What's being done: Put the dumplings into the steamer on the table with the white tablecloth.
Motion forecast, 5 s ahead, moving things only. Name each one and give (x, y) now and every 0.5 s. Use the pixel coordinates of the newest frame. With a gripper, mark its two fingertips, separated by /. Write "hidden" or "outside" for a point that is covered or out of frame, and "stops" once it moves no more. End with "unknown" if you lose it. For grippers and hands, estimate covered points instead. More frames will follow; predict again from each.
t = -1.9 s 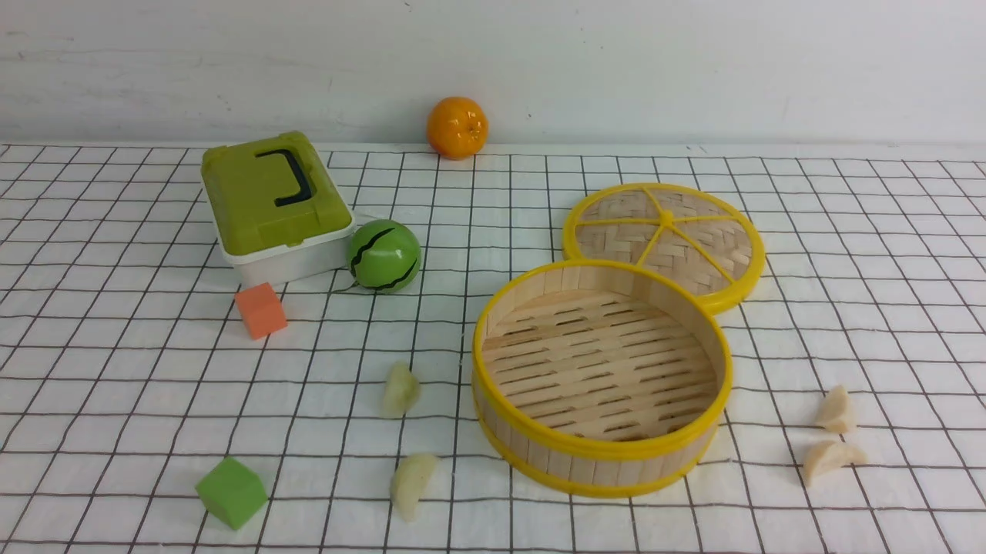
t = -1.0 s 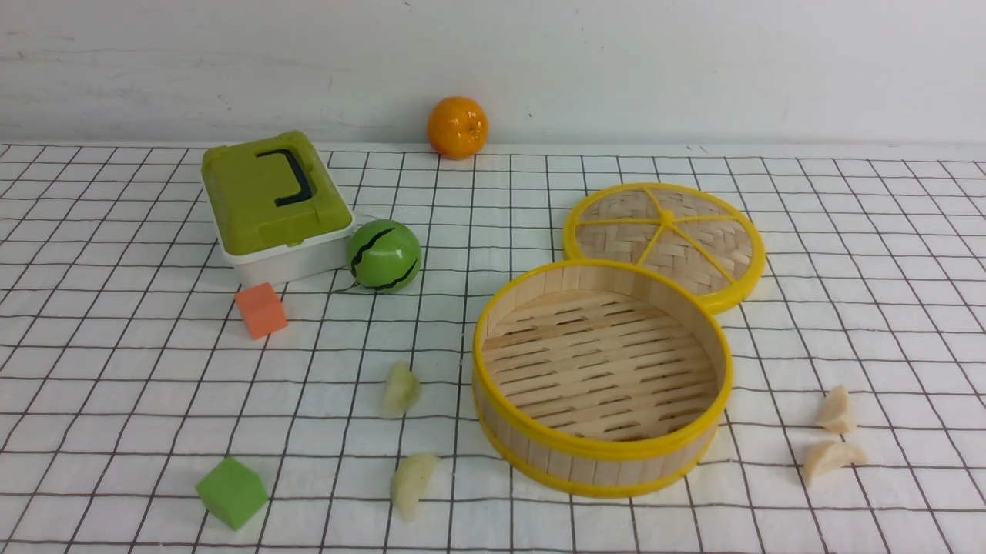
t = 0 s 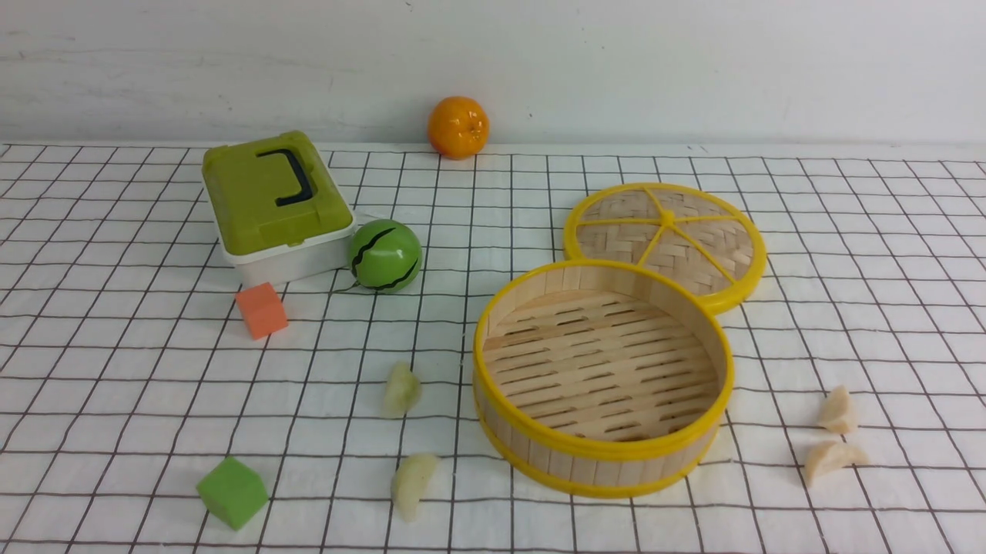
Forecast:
pale green dumpling: (401, 389) (401, 389) (401, 389) (401, 389) (401, 389) (401, 389) (401, 389) (401, 389) (401, 389) (401, 389) (393, 352)
robot's left gripper: outside outside outside (26, 538)/(2, 509) (45, 535)/(27, 506) outside (15, 424)/(65, 423) (270, 371)/(308, 378) (356, 369)/(424, 380) (383, 383)/(443, 391) (387, 378)/(417, 383)
robot's right gripper: outside outside outside outside outside outside (928, 352)/(932, 350) (871, 483)/(873, 479) (871, 485)/(874, 479) (873, 490)/(878, 483) (876, 499)/(881, 490)

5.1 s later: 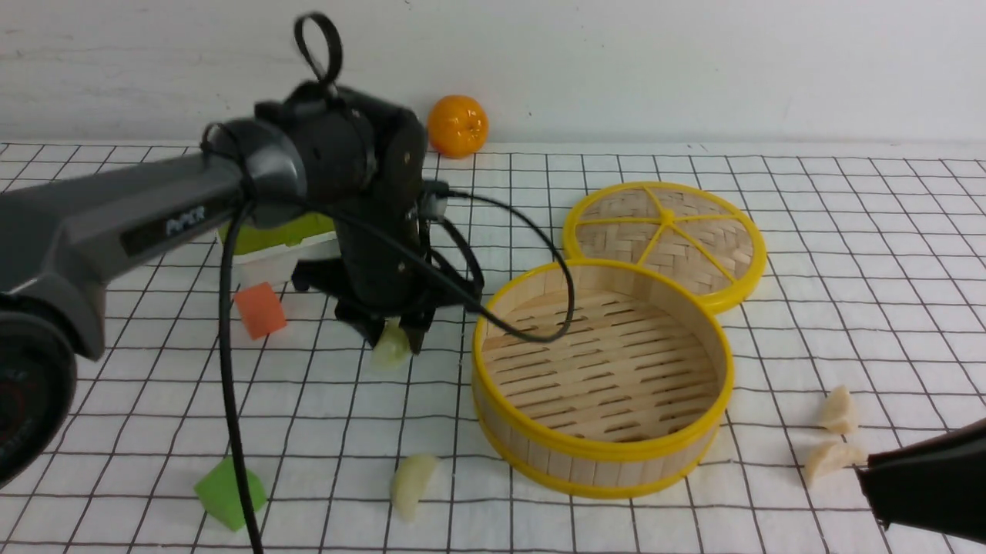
pale green dumpling: (391, 343) (470, 344) (549, 344) (581, 345) stops
pale green dumpling: (411, 483) (411, 483) (411, 483) (411, 483) (411, 483) (411, 483) (408, 482) (402, 479) (525, 279) (525, 331) (532, 340)
robot's left gripper: (385, 342)/(417, 346) (584, 276)/(618, 285) (581, 332)/(612, 335) (531, 217)/(587, 225) (355, 316)/(420, 331) (360, 454)/(418, 464) (391, 465)/(441, 475) (397, 471)/(427, 478) (514, 264)/(549, 270) (517, 319)/(546, 325) (508, 327)/(552, 335)
robot's right gripper: (875, 493)/(881, 484) (878, 506)/(884, 496) (921, 527)/(927, 513) (917, 552)/(922, 533) (916, 550)/(922, 529) (911, 528)/(919, 509) (914, 546)/(922, 526) outside/(928, 552) (917, 552)/(926, 529) outside/(936, 535) (943, 524)/(958, 502)

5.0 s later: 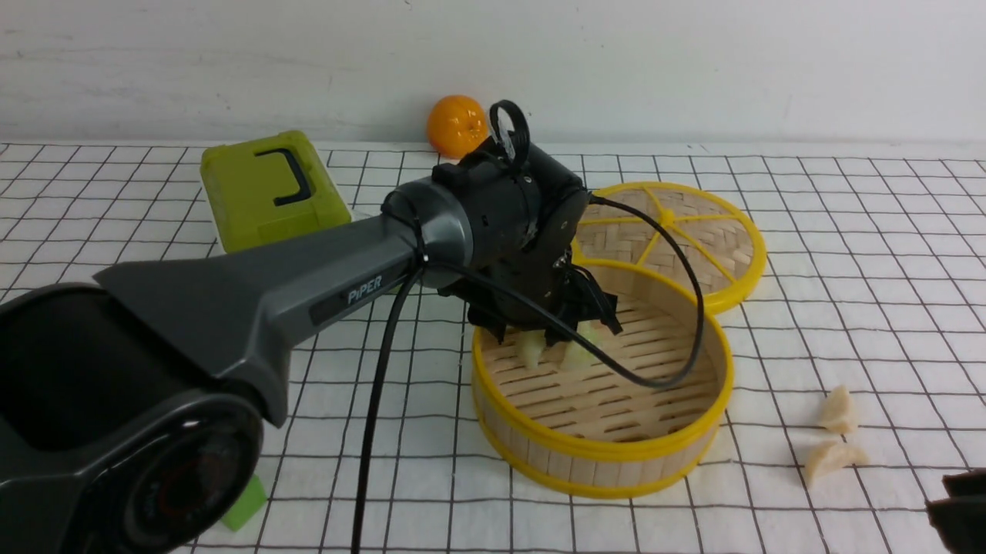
white dumpling: (837, 411) (837, 411) (837, 411) (837, 411) (841, 414) (745, 340) (668, 347) (653, 351) stops
robot's left gripper: (508, 327)/(552, 335) (440, 153)/(497, 168) (297, 355)/(351, 370) outside outside (213, 549)/outside (209, 552)/outside outside stops
robot's right gripper: (943, 524)/(958, 502) outside (905, 419)/(952, 420) (820, 391)/(883, 397) (816, 417)/(853, 421) (755, 326)/(784, 323) (640, 341)/(667, 338) (658, 344)/(708, 333) (842, 446)/(908, 442) (805, 431)/(865, 449) (791, 444)/(845, 460)

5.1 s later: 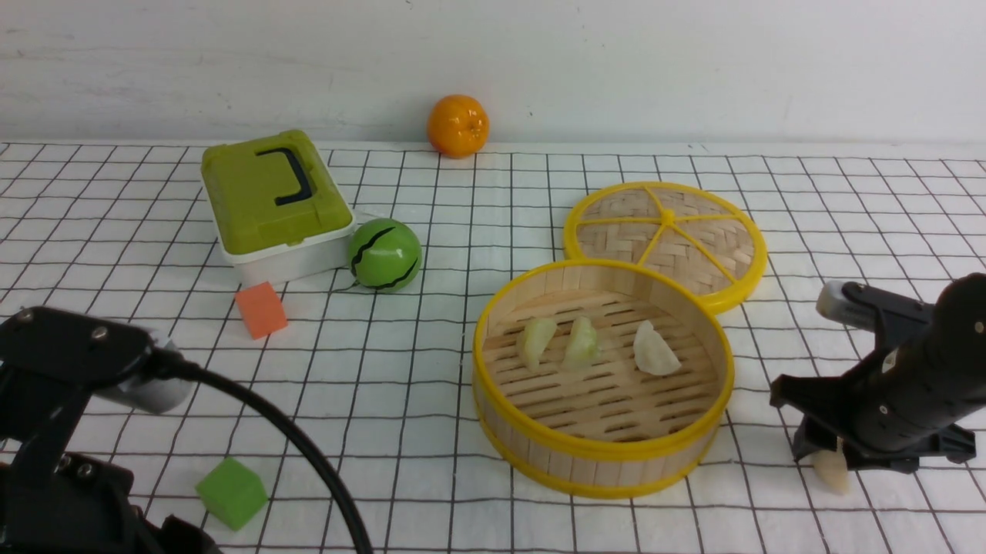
beige dumpling: (830, 465) (807, 383) (635, 382) (621, 408) stops
robot's right gripper: (793, 444)/(839, 458) (782, 377)/(808, 378) (606, 375)/(628, 370) (585, 400)/(629, 391) (689, 257)/(729, 248) (934, 270)/(934, 270) (978, 277)/(979, 277) outside outside outside outside

